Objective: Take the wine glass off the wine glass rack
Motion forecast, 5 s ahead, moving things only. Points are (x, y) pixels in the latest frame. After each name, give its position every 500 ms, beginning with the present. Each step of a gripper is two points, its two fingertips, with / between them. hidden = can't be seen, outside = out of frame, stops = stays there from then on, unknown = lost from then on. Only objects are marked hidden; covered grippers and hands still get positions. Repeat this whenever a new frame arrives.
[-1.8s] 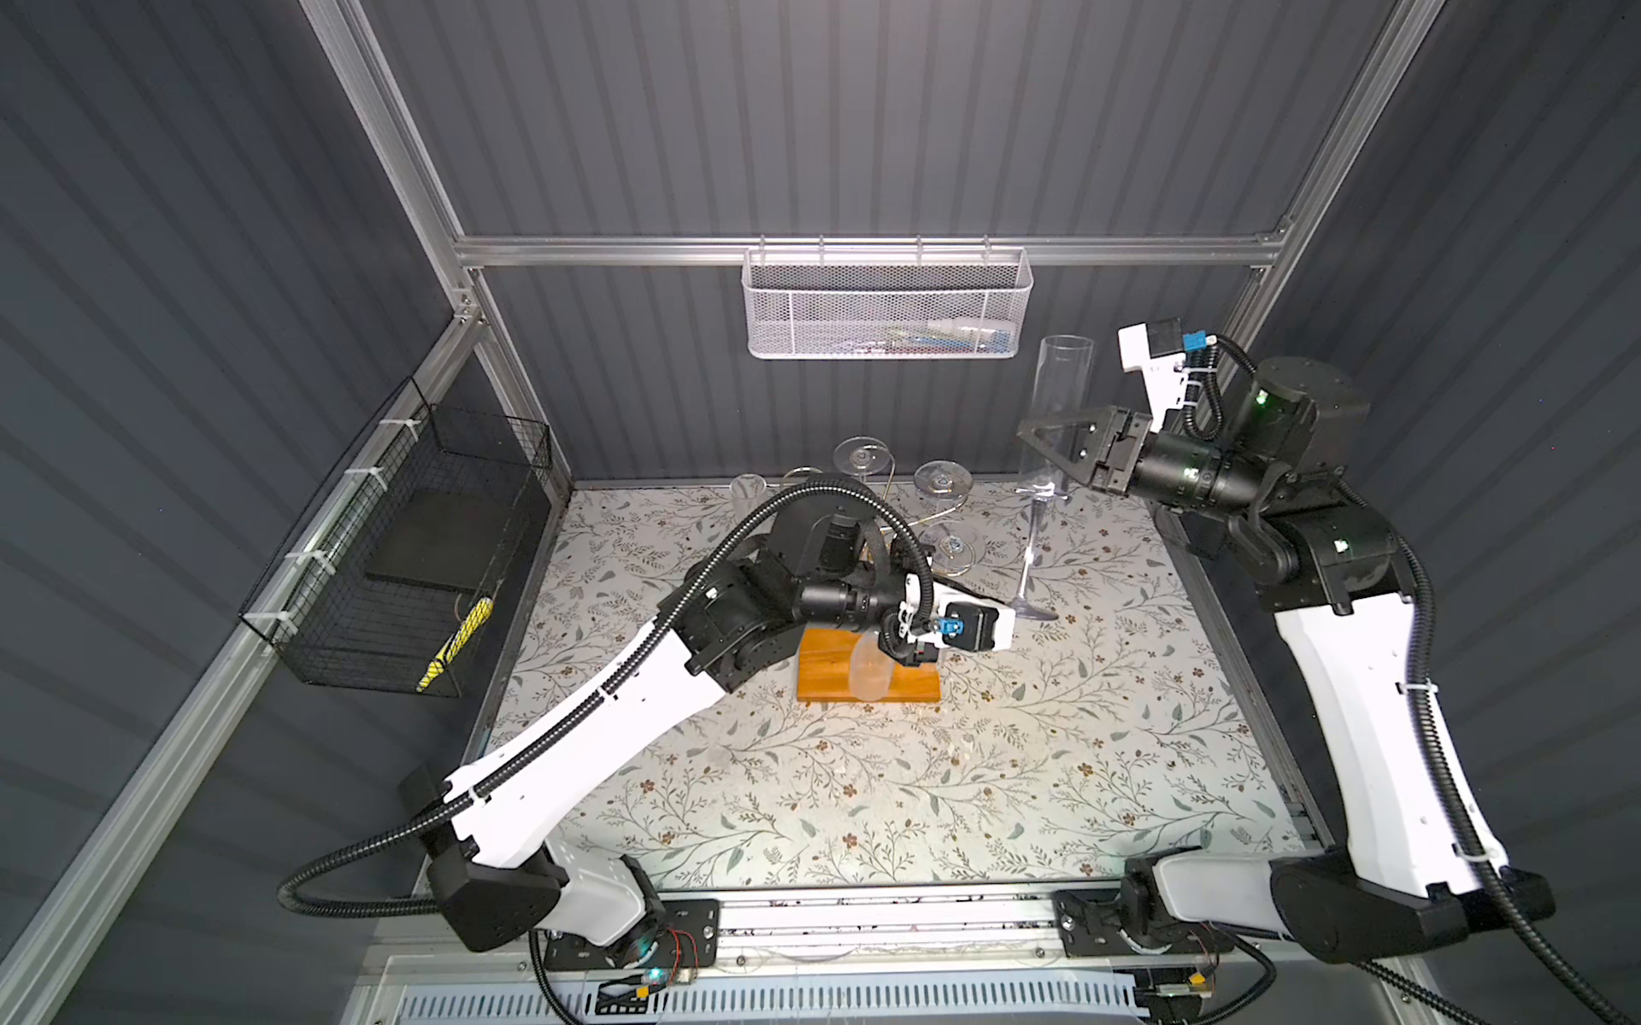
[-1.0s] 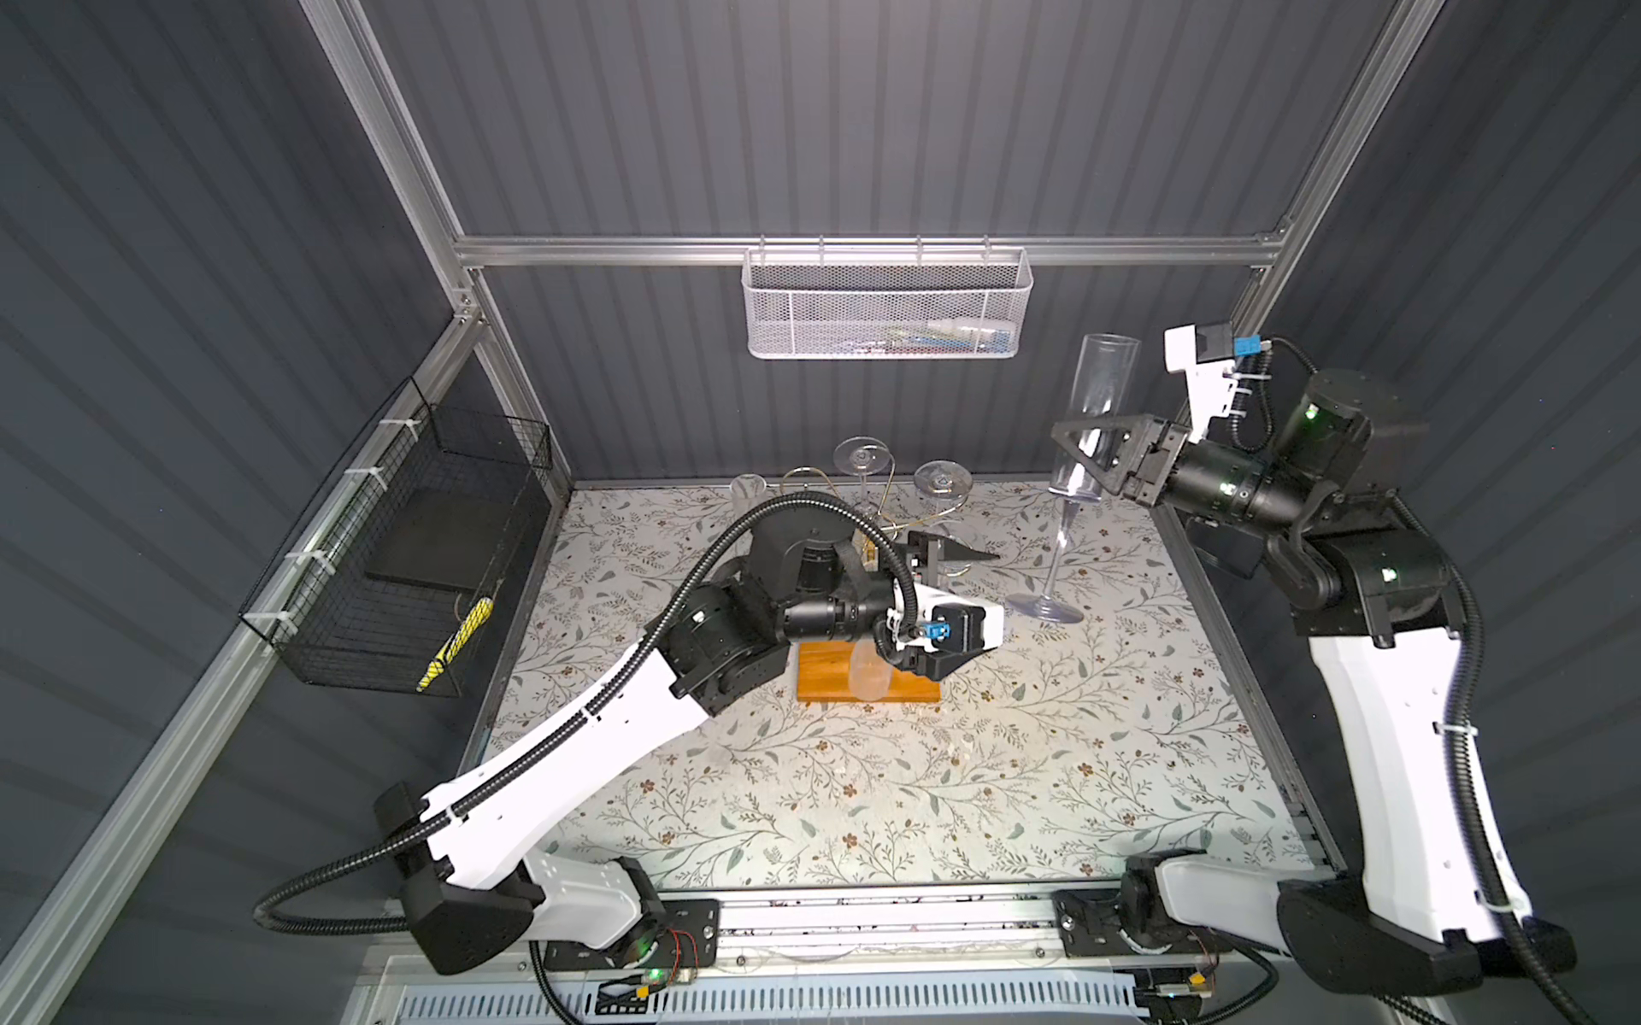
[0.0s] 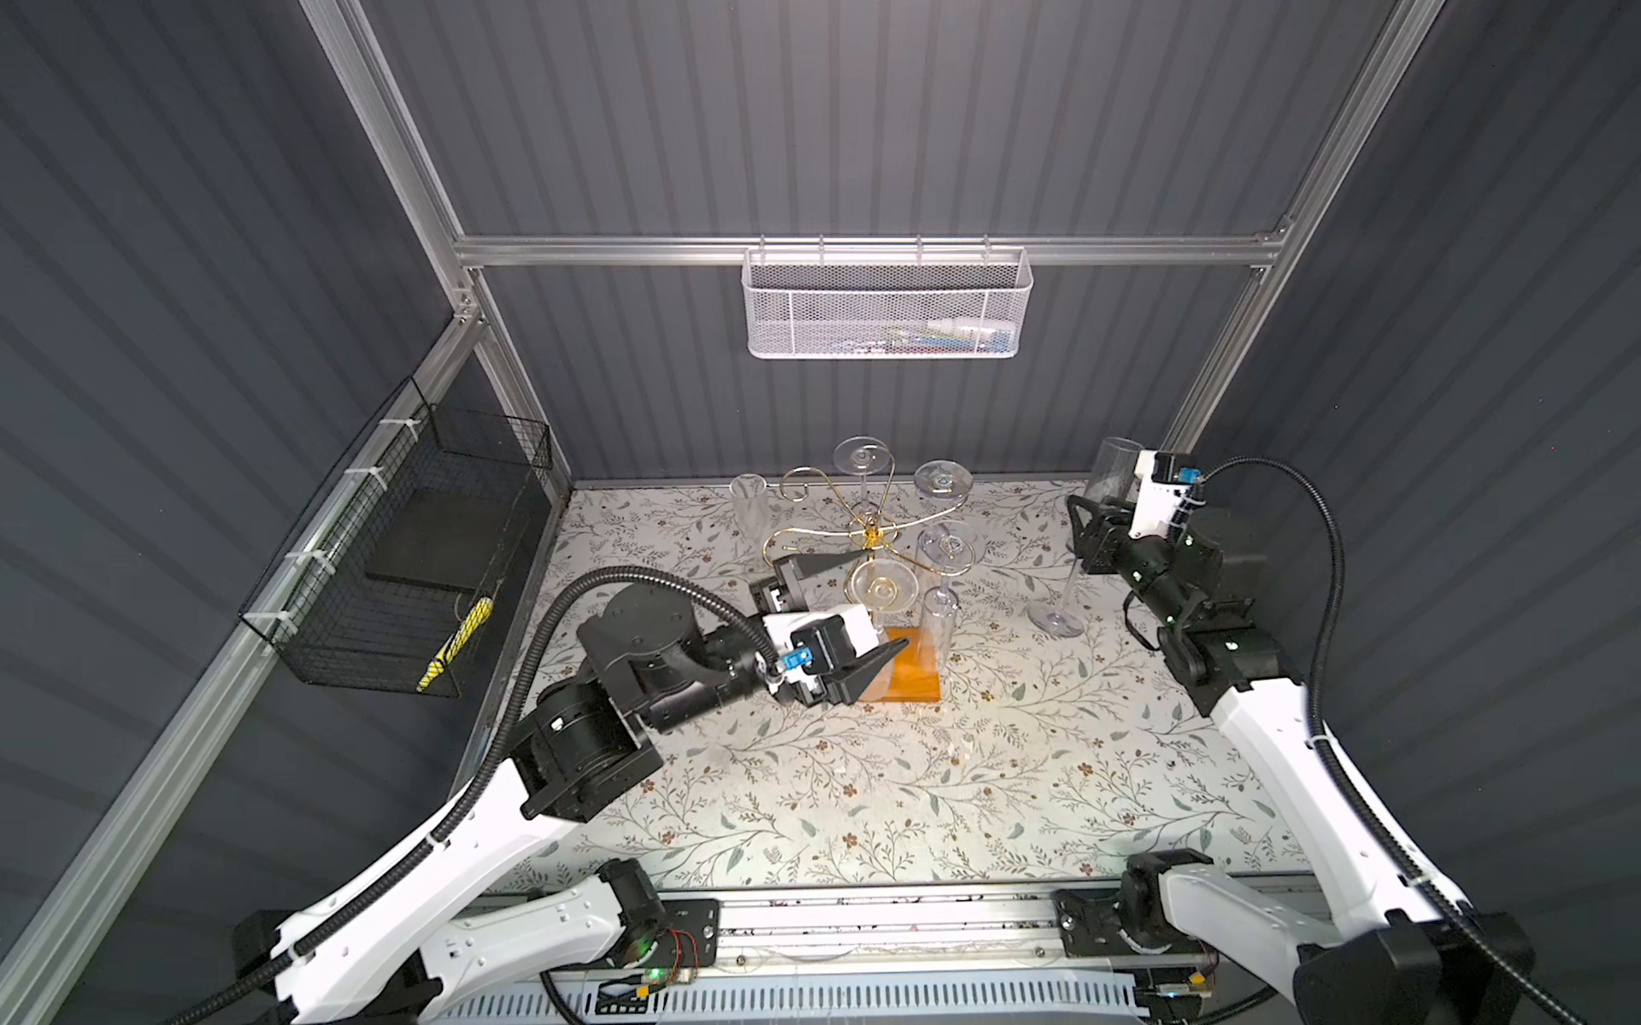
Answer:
clear champagne flute: (1090, 533) (1056, 536) (1040, 536) stops
robot's left gripper: (873, 555)/(905, 640) (860, 554)/(898, 634) (878, 553)/(914, 629) (881, 550)/(916, 624) (880, 550)/(916, 624) (874, 549)/(911, 623) (868, 541)/(912, 623) (844, 527)/(901, 618) (798, 514)/(875, 583) (739, 467)/(827, 500) (713, 440)/(799, 456)
robot's right gripper: (1072, 500)/(1103, 500) (1039, 506)/(1067, 506) (1014, 510)/(1042, 508) (1014, 509)/(1042, 508) (1011, 510)/(1048, 509) (1001, 515)/(1059, 515) (1005, 515)/(1066, 513) (1036, 536)/(1106, 535) (1153, 525)/(1234, 546) (1103, 539)/(1171, 556) (1033, 508)/(1055, 521)

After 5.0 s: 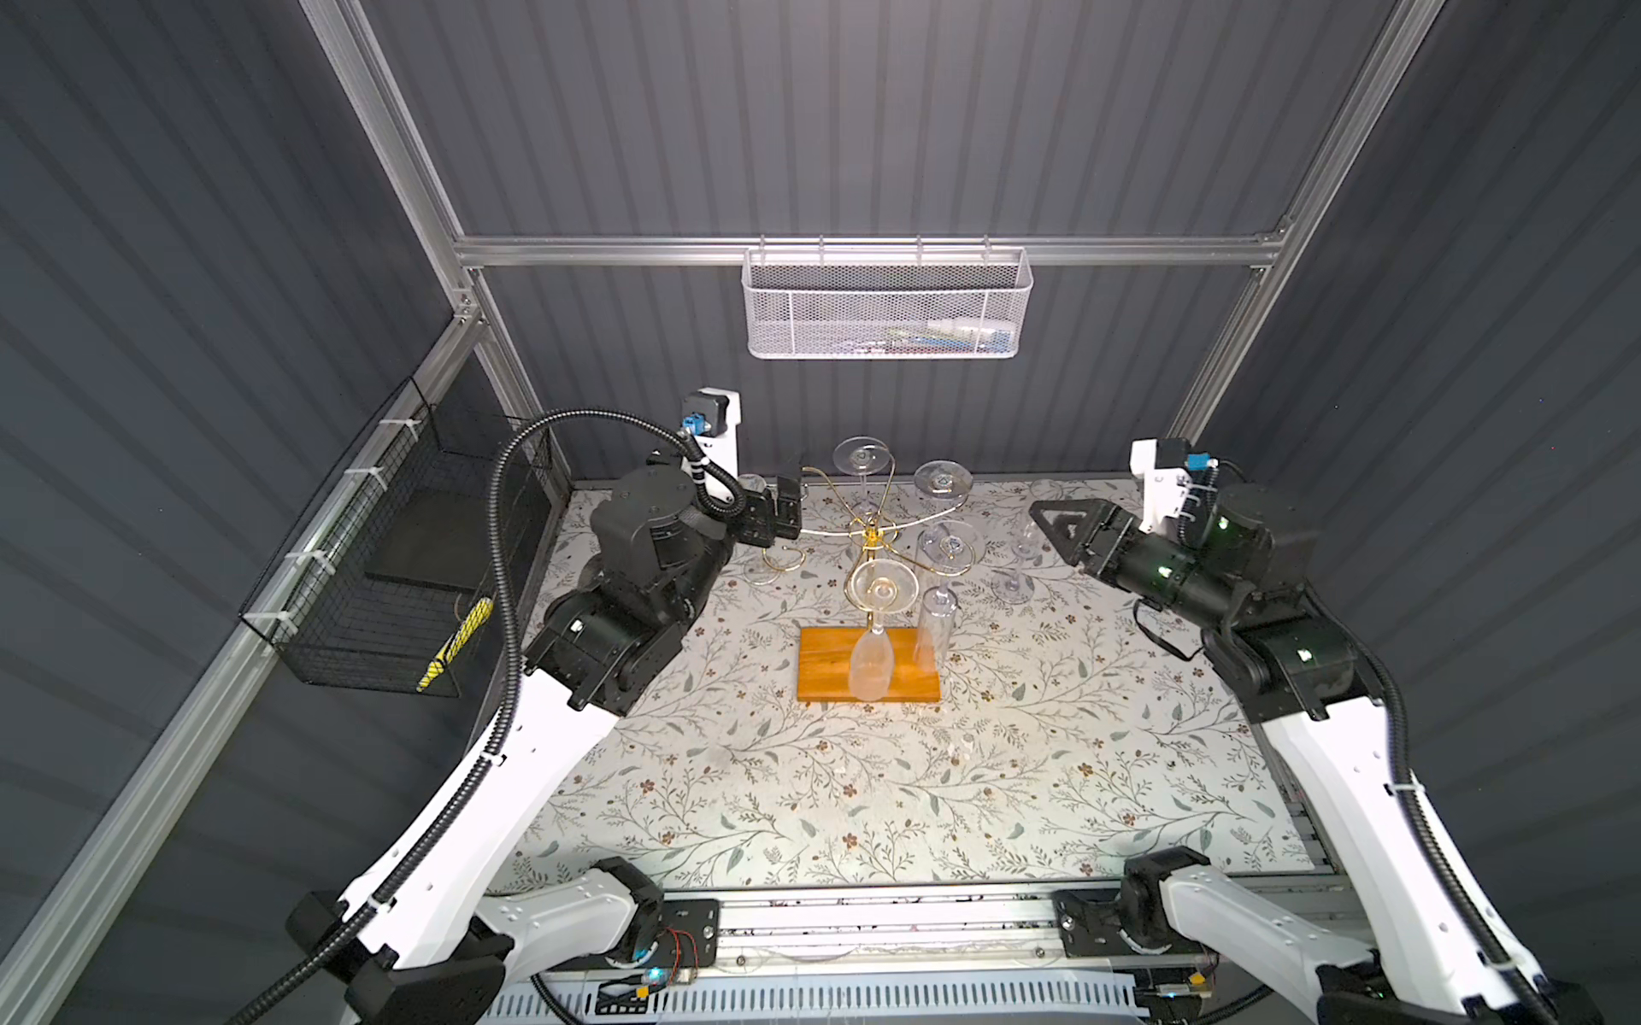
clear champagne flute: (938, 592) (938, 592) (938, 592) (940, 591) (952, 582) (954, 582) (956, 585) (951, 589) (941, 583) (936, 560) (947, 548)
robot's left gripper: (713, 440)/(799, 456) (722, 468)/(800, 476) (737, 483)/(812, 491) (741, 493)/(814, 500) (739, 494)/(812, 501) (729, 493)/(804, 499) (729, 498)/(803, 503) (726, 502)/(800, 507) (719, 506)/(794, 511) stops
robot's right gripper: (1033, 508)/(1055, 521) (991, 519)/(997, 533) (977, 532)/(981, 543) (970, 532)/(971, 538) (971, 529)/(971, 531) (975, 533)/(975, 536) (979, 537)/(980, 540) (977, 536)/(977, 540) (960, 526)/(961, 530) (954, 500)/(954, 504) (974, 488)/(974, 492)

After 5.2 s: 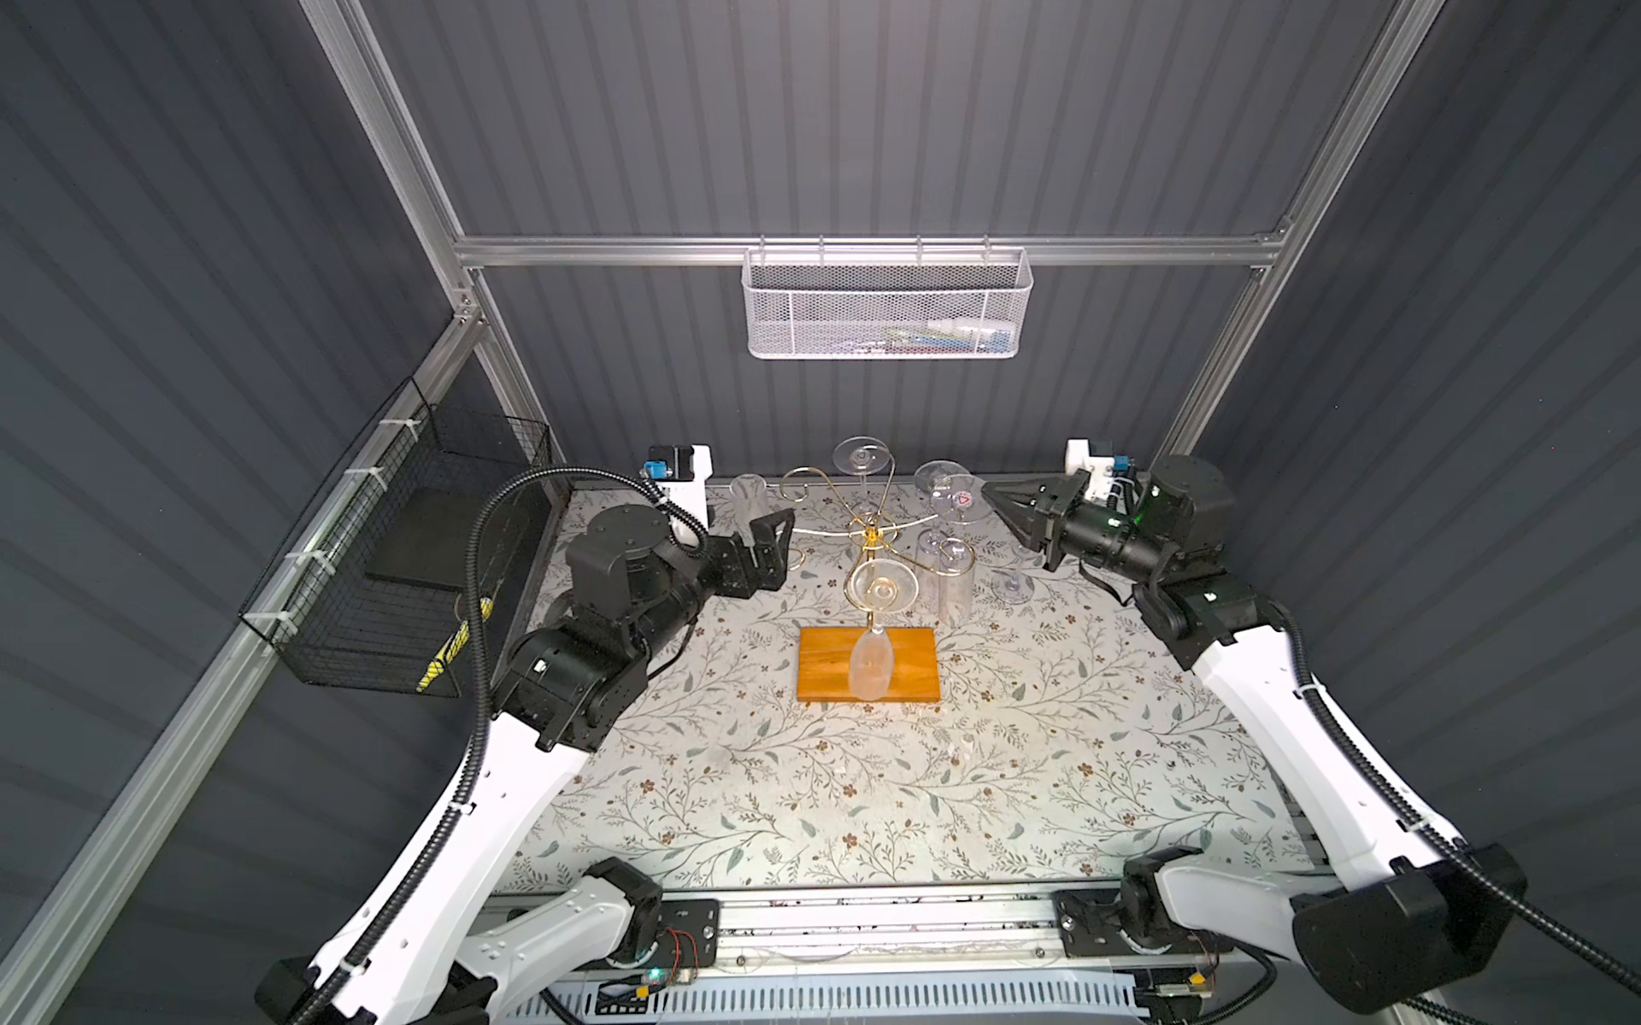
clear champagne flute: (956, 546) (988, 540) (1018, 510) (1040, 469) (1034, 452) (1017, 449) (992, 476) (976, 497) (969, 507) (969, 507) (957, 498)
robot's left gripper: (715, 510)/(790, 515) (727, 512)/(800, 518) (790, 489)/(849, 496) (859, 461)/(890, 453) (941, 484)/(959, 471) (967, 491)/(985, 479) (976, 474)/(994, 461) stops
robot's right gripper: (984, 489)/(984, 492) (1021, 494)/(1021, 498) (1055, 473)/(1055, 476) (1070, 469)/(1071, 467) (1048, 508)/(1049, 503) (1033, 555)/(1034, 548) (1018, 610)/(1019, 602) (1015, 640)/(1015, 631) (1012, 653)/(1012, 645) (1008, 659)/(1008, 651) (1018, 708)/(1026, 589)

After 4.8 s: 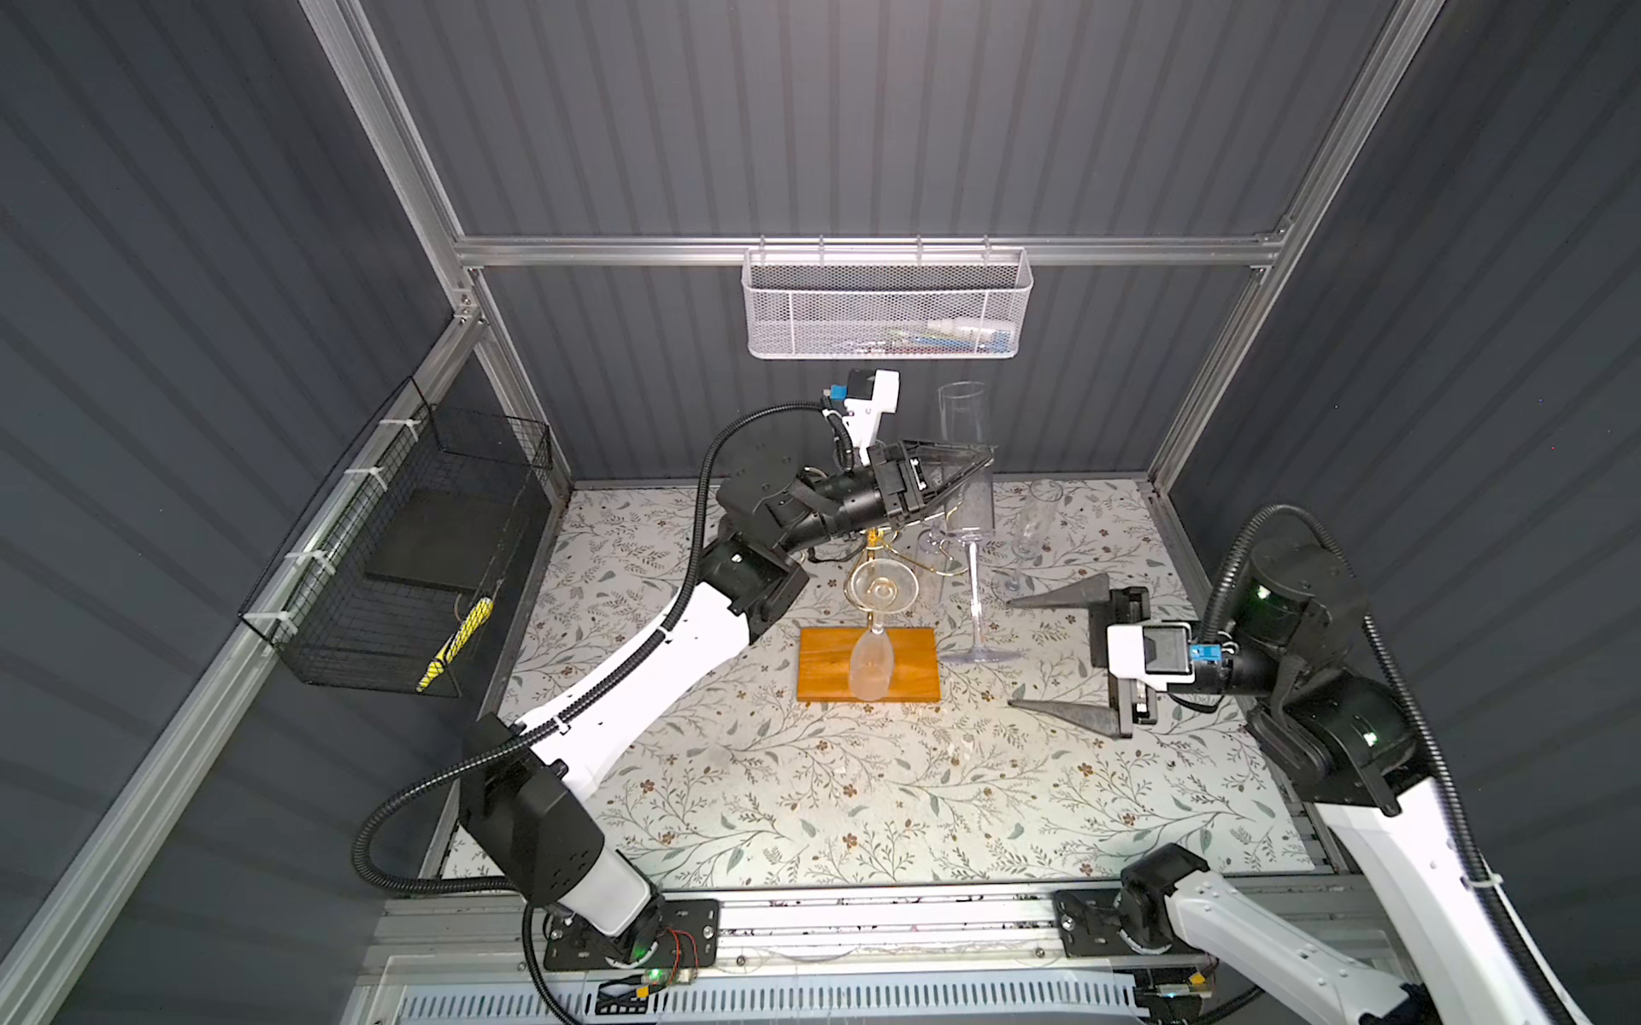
clear champagne flute: (969, 507) (938, 483) (802, 381) (656, 418) (687, 505) (718, 553) (729, 570) (739, 575) stops
robot's left gripper: (983, 463)/(988, 452) (948, 439)/(954, 429) (792, 330)/(819, 334) (635, 374)/(685, 381) (657, 479)/(699, 485) (691, 526)/(727, 528) (705, 545)/(737, 543) (723, 542)/(753, 540) (730, 534)/(759, 531) stops
robot's right gripper: (1011, 701)/(1008, 606) (1031, 687)/(1065, 569) (1041, 671)/(1090, 560) (1037, 667)/(1087, 558) (1037, 664)/(1088, 559) (1026, 671)/(1074, 572) stops

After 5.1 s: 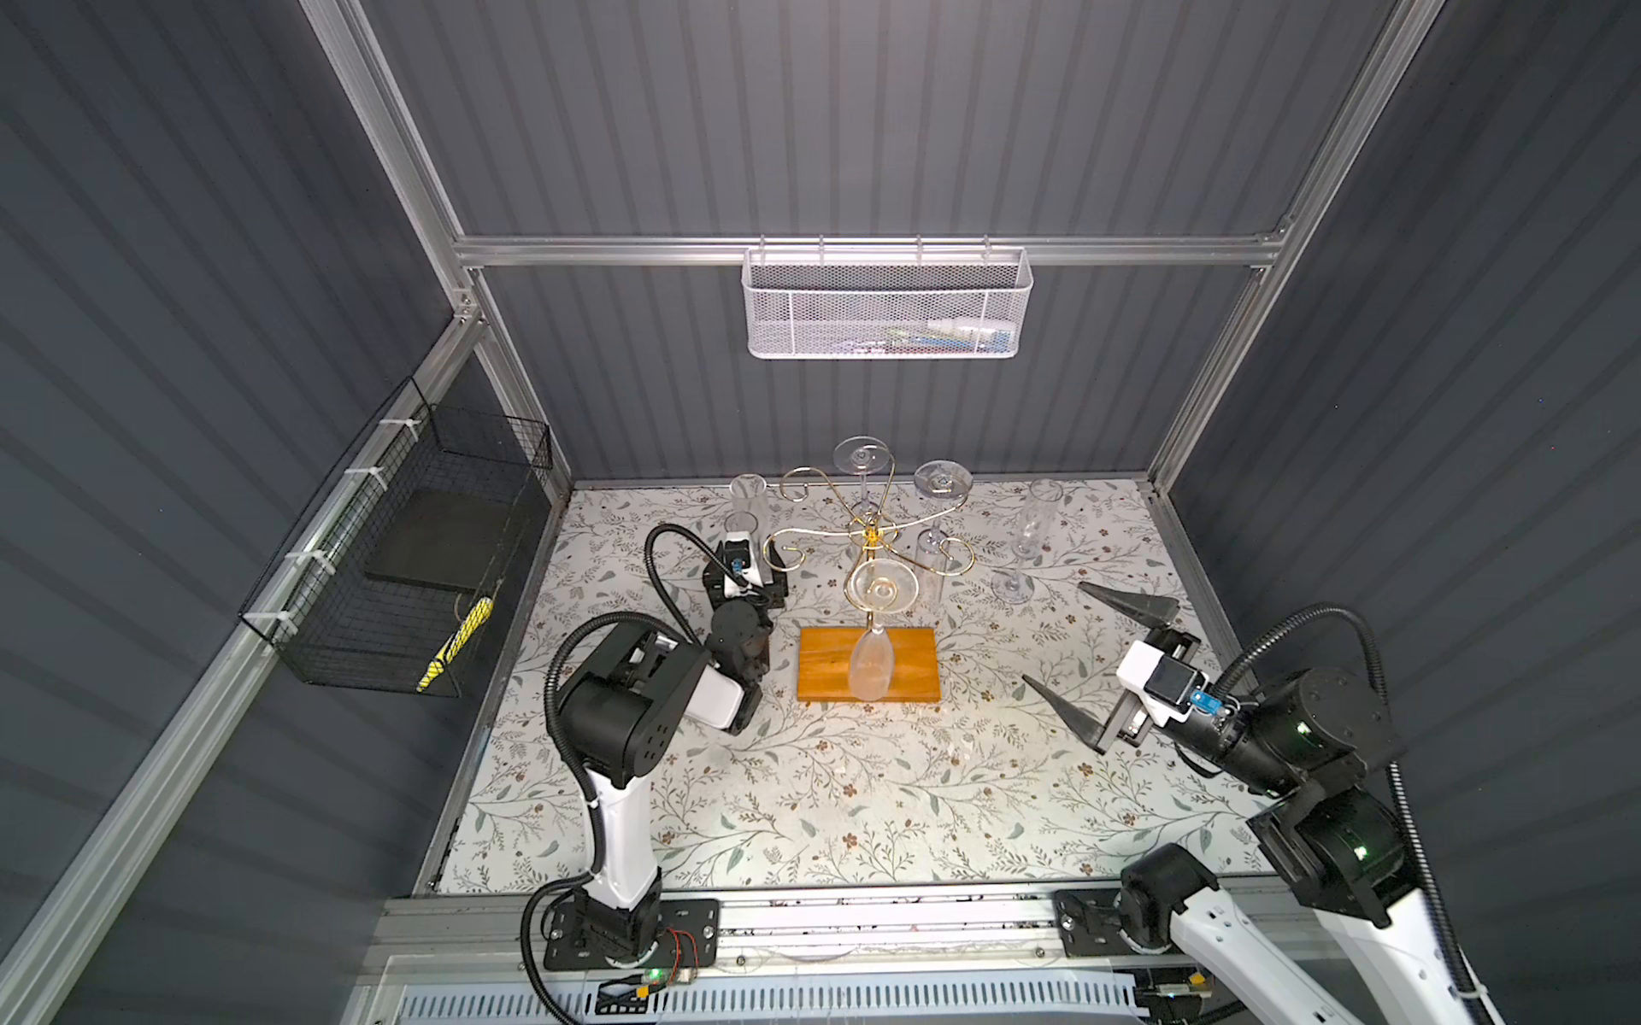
robot's left gripper: (721, 543)/(767, 539) (704, 548)/(762, 542) (698, 551)/(758, 545) (700, 550)/(766, 547) (690, 544)/(758, 539) (657, 532)/(733, 525) (629, 549)/(710, 540) (614, 556)/(697, 545) (610, 563)/(693, 552) stops
robot's right gripper: (1025, 673)/(1078, 584) (1026, 675)/(1080, 587) (1032, 674)/(1089, 588) (1035, 671)/(1093, 586) (1042, 628)/(1105, 560) (1051, 533)/(1084, 522) (1008, 556)/(1022, 574) (920, 594)/(935, 616) (911, 589)/(919, 606) (905, 589)/(910, 599) (914, 588)/(915, 591)

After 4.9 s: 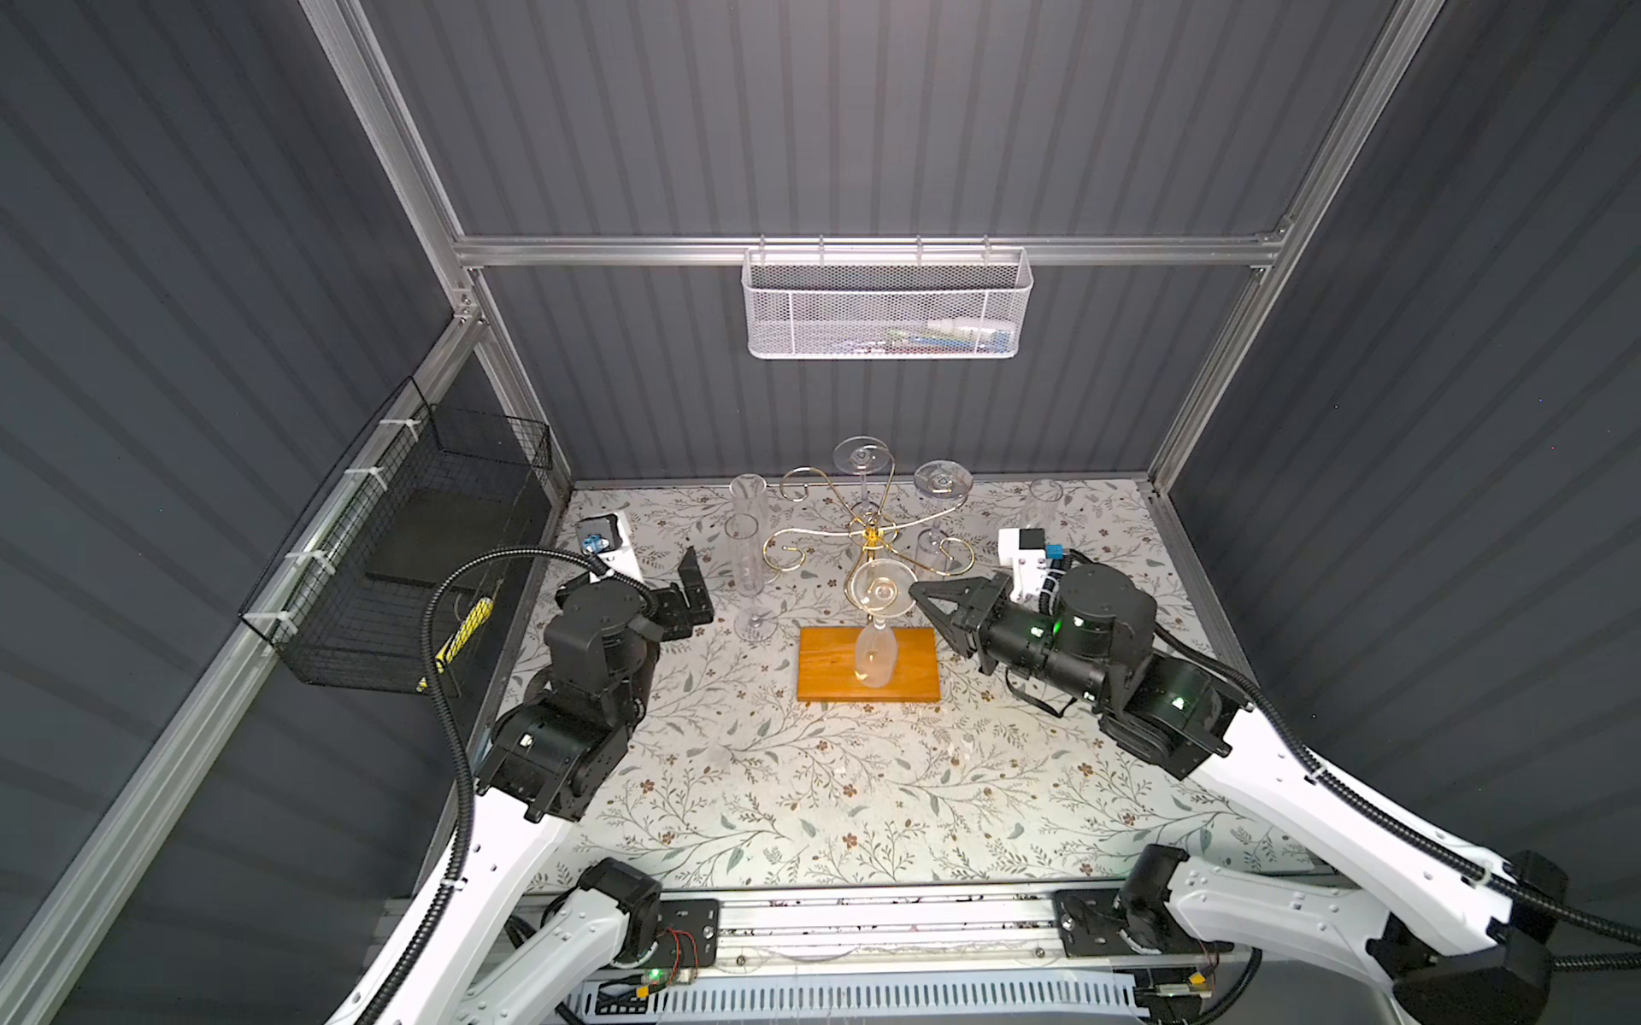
clear champagne flute: (879, 620) (877, 620) (874, 620) (858, 606) (862, 589) (881, 580) (910, 597) (942, 626) (987, 637) (1035, 602) (1033, 587)
robot's left gripper: (607, 565)/(690, 553) (606, 569)/(688, 556) (603, 572)/(686, 558) (599, 574)/(682, 559) (598, 582)/(681, 565) (604, 585)/(686, 569) (607, 586)/(688, 570) (609, 584)/(690, 568) (646, 541)/(723, 529) (765, 509)/(814, 493) (848, 517)/(872, 480)
robot's right gripper: (913, 588)/(914, 591) (915, 588)/(916, 591) (912, 589)/(913, 592) (895, 578)/(896, 581) (893, 558)/(894, 561) (930, 550)/(931, 553) (950, 558)/(951, 561) (987, 597)/(988, 600) (1035, 617)/(1035, 620) (1083, 592)/(1084, 594) (1072, 580)/(1074, 581)

